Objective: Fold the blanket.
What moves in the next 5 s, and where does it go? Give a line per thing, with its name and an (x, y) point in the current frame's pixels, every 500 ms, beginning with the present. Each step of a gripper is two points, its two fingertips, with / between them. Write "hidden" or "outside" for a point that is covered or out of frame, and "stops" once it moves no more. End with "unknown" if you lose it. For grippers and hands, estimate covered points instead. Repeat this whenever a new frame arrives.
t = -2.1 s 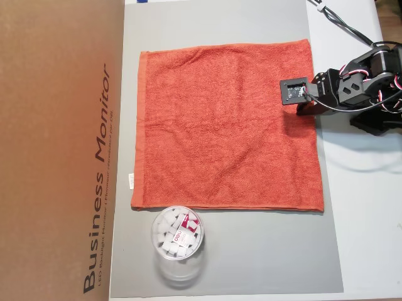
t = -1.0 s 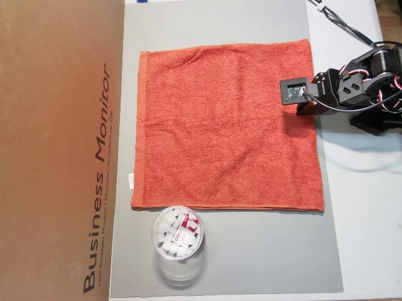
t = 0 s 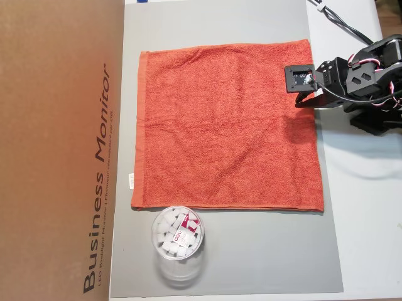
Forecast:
gripper: (296, 104)/(296, 104) (294, 91)/(294, 91) (295, 59)/(295, 59) (324, 40)/(324, 40) (333, 25)/(341, 21) (324, 20)/(332, 13) (326, 25)/(335, 16) (315, 33)/(328, 20) (306, 47)/(315, 33) (300, 49)/(309, 35) (300, 54)/(310, 41)

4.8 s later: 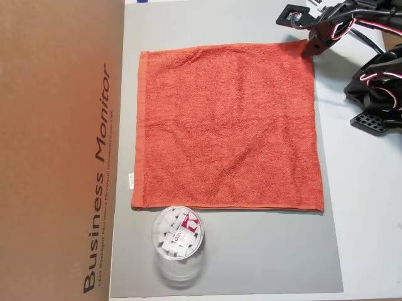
orange towel: (227, 128) (227, 128) (227, 128) (227, 128) (227, 128) (226, 128) (225, 129) (223, 130) (221, 132) (219, 134) (216, 135)
gripper: (302, 55)/(312, 41) (296, 56)/(305, 43) (292, 60)/(297, 53) (293, 60)/(293, 60) (291, 57)/(291, 57) (288, 56)/(288, 56) (277, 61)/(277, 61) (265, 67)/(265, 67) (255, 71)/(255, 71) (246, 80)/(246, 80) (238, 85)/(238, 85)

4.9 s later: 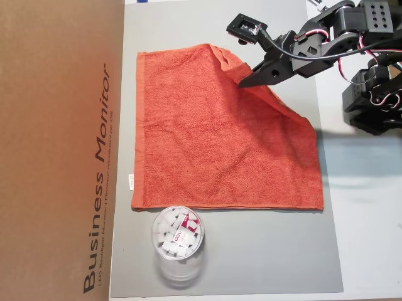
orange towel: (217, 135) (214, 137) (211, 140) (207, 144) (204, 148) (202, 151) (201, 153) stops
gripper: (240, 85)/(240, 85) (220, 83)/(220, 83) (203, 103)/(203, 103) (185, 121)/(185, 121) (171, 144)/(171, 144) (160, 164)/(160, 164) (155, 174)/(155, 174) (156, 186)/(156, 186) (153, 189)/(153, 189) (154, 189)/(153, 184) (155, 195)/(151, 180)

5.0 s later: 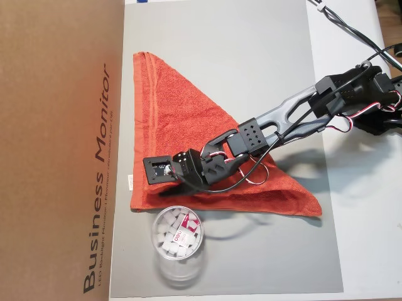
gripper: (155, 195)/(151, 180) (147, 200)/(144, 183) (163, 182)/(161, 166) (196, 170)/(195, 157) (233, 178)/(233, 175) (258, 172)/(258, 171) (272, 168)/(272, 168) (267, 178)/(267, 178) (281, 181)/(281, 181) (299, 188)/(299, 188) (291, 198)/(291, 198)

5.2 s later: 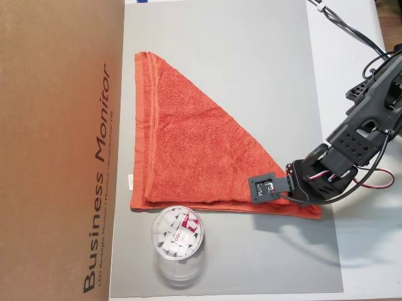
gripper: (291, 197)/(291, 197) (291, 201)/(291, 201) (304, 192)/(304, 191) (317, 194)/(320, 176) (318, 201)/(320, 183) (316, 211)/(317, 195) (314, 210)/(315, 195) (314, 211)/(314, 208) (316, 205)/(316, 205) (316, 206)/(316, 205) (316, 202)/(316, 201)

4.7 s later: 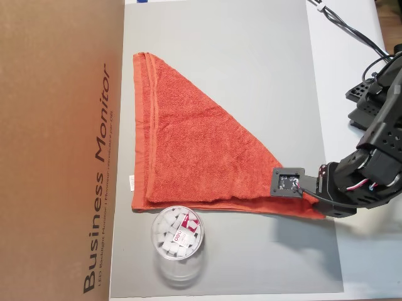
orange towel: (200, 155) (200, 153) (197, 148) (193, 143) (189, 137) (185, 132) (186, 141) (187, 145) stops
gripper: (316, 207)/(316, 206) (313, 198)/(313, 198) (297, 179)/(297, 178) (279, 146)/(280, 146) (259, 112)/(259, 112) (229, 84)/(229, 84) (196, 54)/(196, 54) (194, 67)/(194, 67) (241, 104)/(240, 96) (210, 105)/(206, 96) (213, 123)/(200, 102)

